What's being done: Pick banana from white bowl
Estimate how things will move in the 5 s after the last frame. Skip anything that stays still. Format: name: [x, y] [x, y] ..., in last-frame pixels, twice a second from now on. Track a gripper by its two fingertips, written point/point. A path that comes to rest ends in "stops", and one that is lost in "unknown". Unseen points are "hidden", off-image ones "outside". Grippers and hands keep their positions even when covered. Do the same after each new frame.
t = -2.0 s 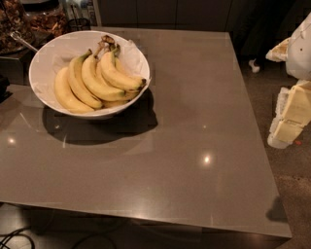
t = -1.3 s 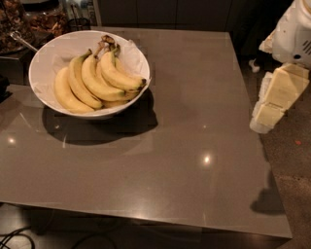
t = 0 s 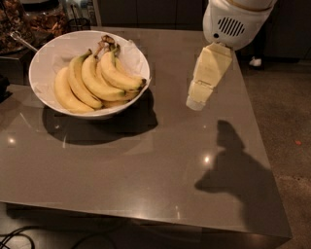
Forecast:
robot gripper: [194, 107]/[212, 37] [188, 106]/[210, 35] [167, 100]/[200, 35] [146, 90]/[194, 39] [134, 81]/[180, 43] [122, 74]/[161, 41] [114, 70]/[146, 43] [109, 69]/[137, 47] [109, 72]/[135, 51] [108, 76]/[133, 56] [108, 81]/[133, 62]

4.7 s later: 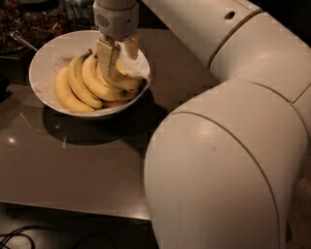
yellow banana: [119, 74] [119, 74] [119, 75] [120, 75] [120, 74] [120, 71] [121, 67] [122, 61] [121, 59] [122, 56] [131, 53]
robot gripper: [108, 78]/[133, 58] [108, 82]/[133, 63] [108, 85]/[134, 65] [107, 87]/[133, 68] [108, 86]/[129, 72] [110, 84]/[126, 72] [111, 80]/[123, 69] [113, 77]/[126, 64] [112, 76]/[124, 63] [113, 73]/[126, 59] [122, 71]/[135, 57]

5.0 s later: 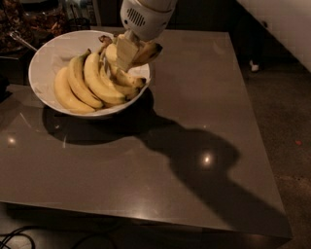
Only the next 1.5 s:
yellow banana: [131, 53] [128, 53] [122, 54] [120, 54]
robot gripper: [122, 71]/[135, 57] [119, 71]/[132, 57] [113, 72]/[126, 58] [110, 74]/[123, 58]

